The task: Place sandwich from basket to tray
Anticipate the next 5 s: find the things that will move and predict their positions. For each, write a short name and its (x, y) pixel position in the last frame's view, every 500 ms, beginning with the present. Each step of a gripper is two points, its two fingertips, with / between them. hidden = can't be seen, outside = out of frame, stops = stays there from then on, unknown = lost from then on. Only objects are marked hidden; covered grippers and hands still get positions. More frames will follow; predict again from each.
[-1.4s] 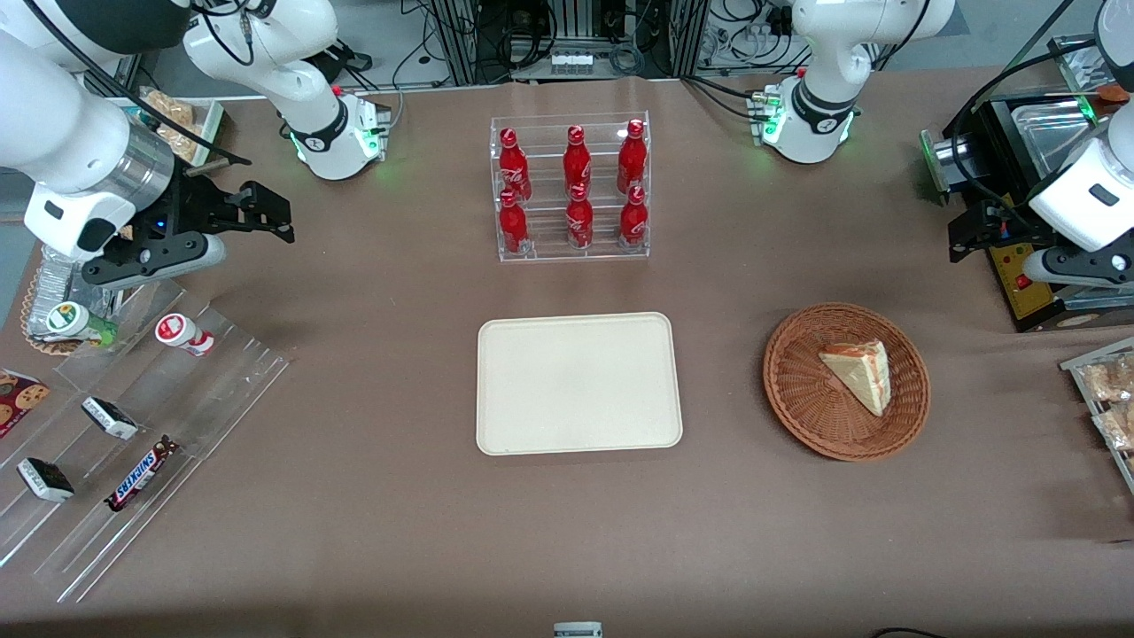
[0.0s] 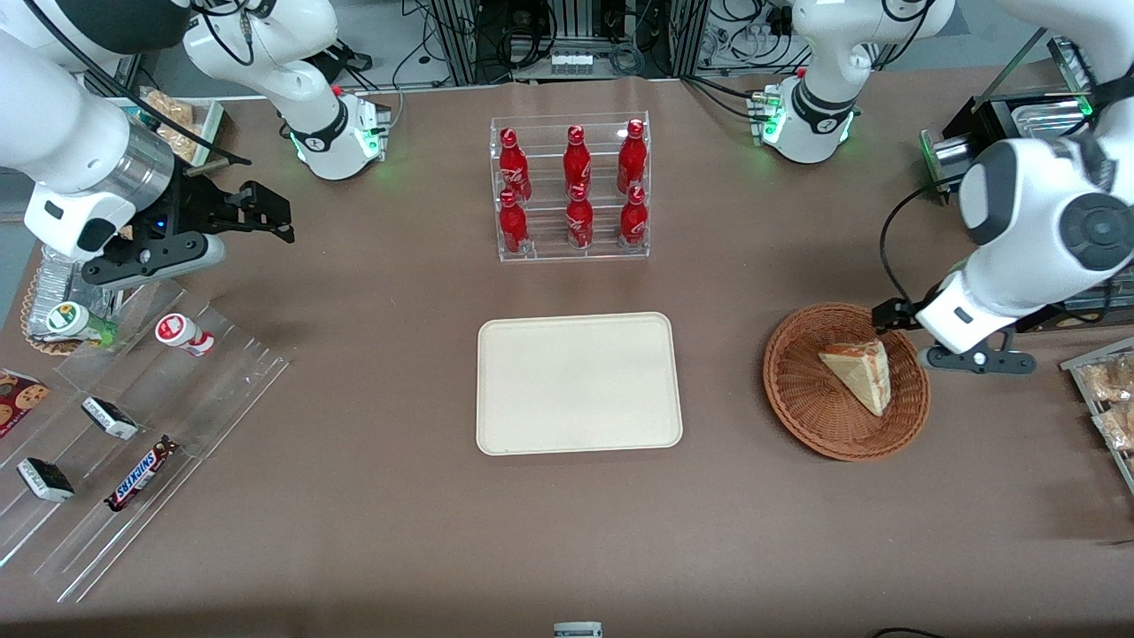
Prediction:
triangular sandwich: (861, 374) (861, 374) (861, 374) (831, 382) (717, 401) (590, 393) (576, 388) stops
gripper: (881, 331)/(940, 334) (878, 359)/(924, 340) (856, 381)/(880, 349) (856, 373)/(869, 361) (710, 390)/(723, 385) (589, 374)/(602, 372) (569, 371)/(581, 369) (562, 368)/(611, 359) (709, 364)/(766, 346) (862, 351)/(924, 336) (935, 265)/(1006, 262)

